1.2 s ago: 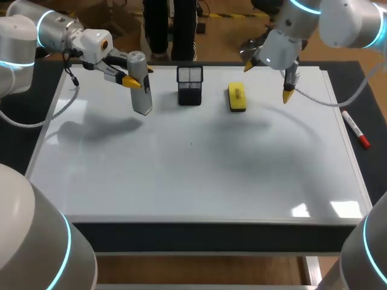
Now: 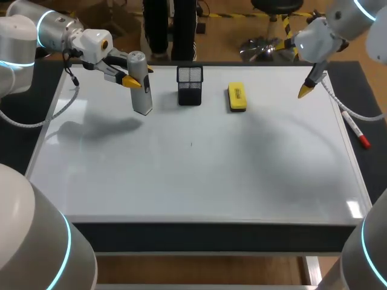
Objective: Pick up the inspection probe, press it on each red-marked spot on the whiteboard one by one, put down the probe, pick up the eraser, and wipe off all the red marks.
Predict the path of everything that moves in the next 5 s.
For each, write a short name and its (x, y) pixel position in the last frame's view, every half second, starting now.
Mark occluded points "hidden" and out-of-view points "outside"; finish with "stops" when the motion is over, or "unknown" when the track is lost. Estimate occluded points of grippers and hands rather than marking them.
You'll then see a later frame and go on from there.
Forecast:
silver inspection probe: (140, 83) (140, 83) (140, 72) (152, 57) (164, 41) (174, 37) (183, 40) (186, 43) (188, 46) (189, 49) (190, 53)
robot's left gripper: (143, 75) (143, 75) (143, 64) (152, 42) (167, 27) (180, 28) (187, 30) (191, 34) (192, 36) (193, 39) (193, 43)

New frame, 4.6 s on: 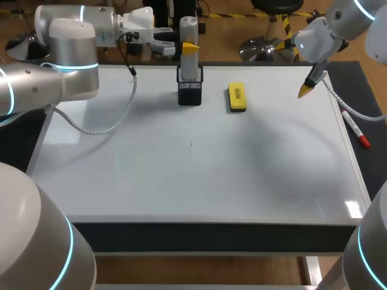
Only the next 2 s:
silver inspection probe: (189, 50) (190, 54) (190, 62) (190, 68) (190, 70)
robot's left gripper: (193, 40) (194, 44) (193, 53) (194, 59) (194, 61)

